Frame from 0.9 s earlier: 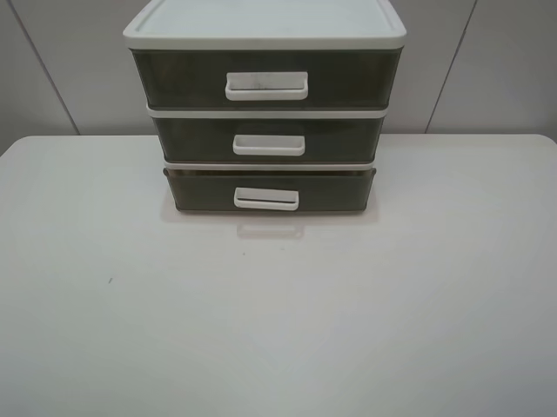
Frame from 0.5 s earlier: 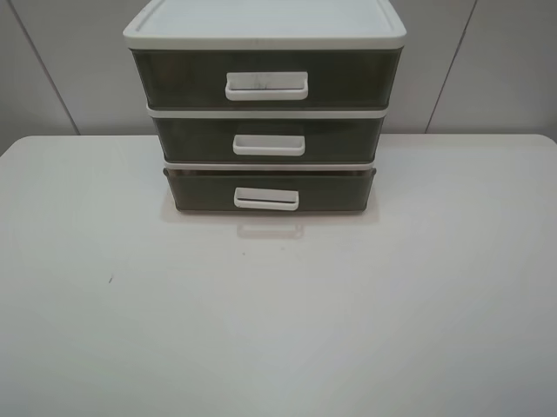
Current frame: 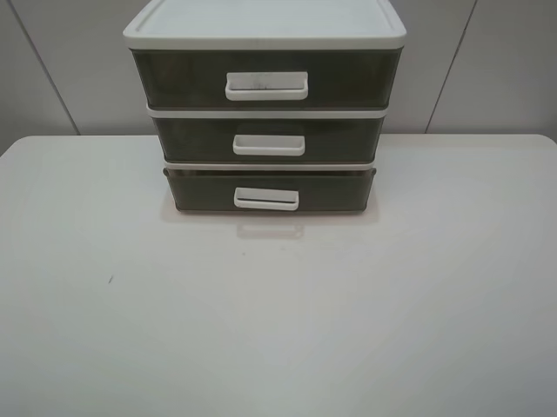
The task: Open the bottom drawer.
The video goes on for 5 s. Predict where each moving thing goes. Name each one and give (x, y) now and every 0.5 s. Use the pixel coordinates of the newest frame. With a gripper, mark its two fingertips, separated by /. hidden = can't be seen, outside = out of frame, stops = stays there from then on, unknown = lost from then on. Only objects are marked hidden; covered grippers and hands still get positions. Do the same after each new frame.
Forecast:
translucent gray drawer with white handle: (270, 180) (270, 180) (270, 180) (270, 180) (270, 180) (270, 180) (270, 180) (270, 180) (269, 181) (268, 184) (268, 194)
black robot gripper: outside outside (301, 220)/(335, 172) (287, 256)/(308, 206) (269, 273)/(280, 219) (260, 274)/(267, 218) (261, 260)/(268, 207) (262, 247)/(269, 199) (265, 226)/(268, 198) (264, 212)/(265, 205) (263, 227)/(264, 220)

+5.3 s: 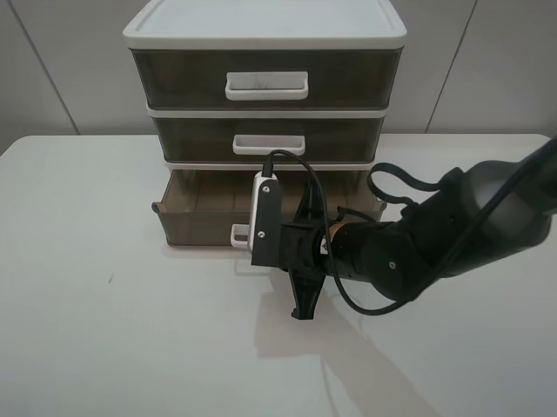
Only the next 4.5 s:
translucent gray drawer with white handle: (269, 204) (266, 216) (266, 219) stops
black robot gripper: (265, 244)/(266, 237) (258, 262)/(259, 255) (258, 269)/(259, 262) (263, 279)/(264, 259) (264, 298)/(270, 246) (267, 273)/(293, 208) (269, 230)/(315, 169) outside outside outside

